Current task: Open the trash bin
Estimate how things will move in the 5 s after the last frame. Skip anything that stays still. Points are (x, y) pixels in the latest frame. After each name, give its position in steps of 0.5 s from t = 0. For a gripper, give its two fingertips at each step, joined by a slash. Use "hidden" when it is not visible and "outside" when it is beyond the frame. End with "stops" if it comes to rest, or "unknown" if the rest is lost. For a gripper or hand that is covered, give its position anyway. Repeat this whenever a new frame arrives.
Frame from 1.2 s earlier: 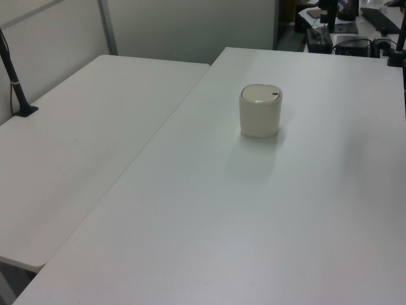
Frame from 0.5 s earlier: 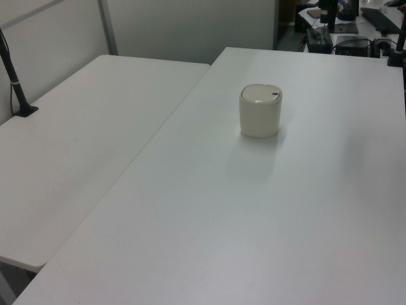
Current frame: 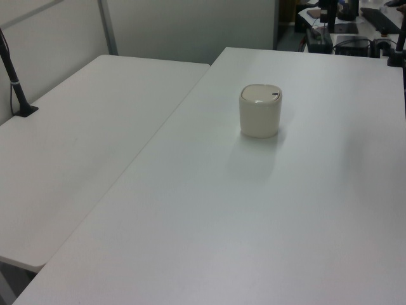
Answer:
gripper: (332, 14)/(325, 22) (329, 15)/(322, 23) (320, 21)/(313, 28) (297, 42)/(295, 46) (272, 80)/(272, 80) (270, 90)/(269, 90) (269, 97)/(269, 97) (280, 68)/(280, 69) (316, 34)/(313, 40) (325, 30)/(319, 38) (326, 31)/(317, 38)

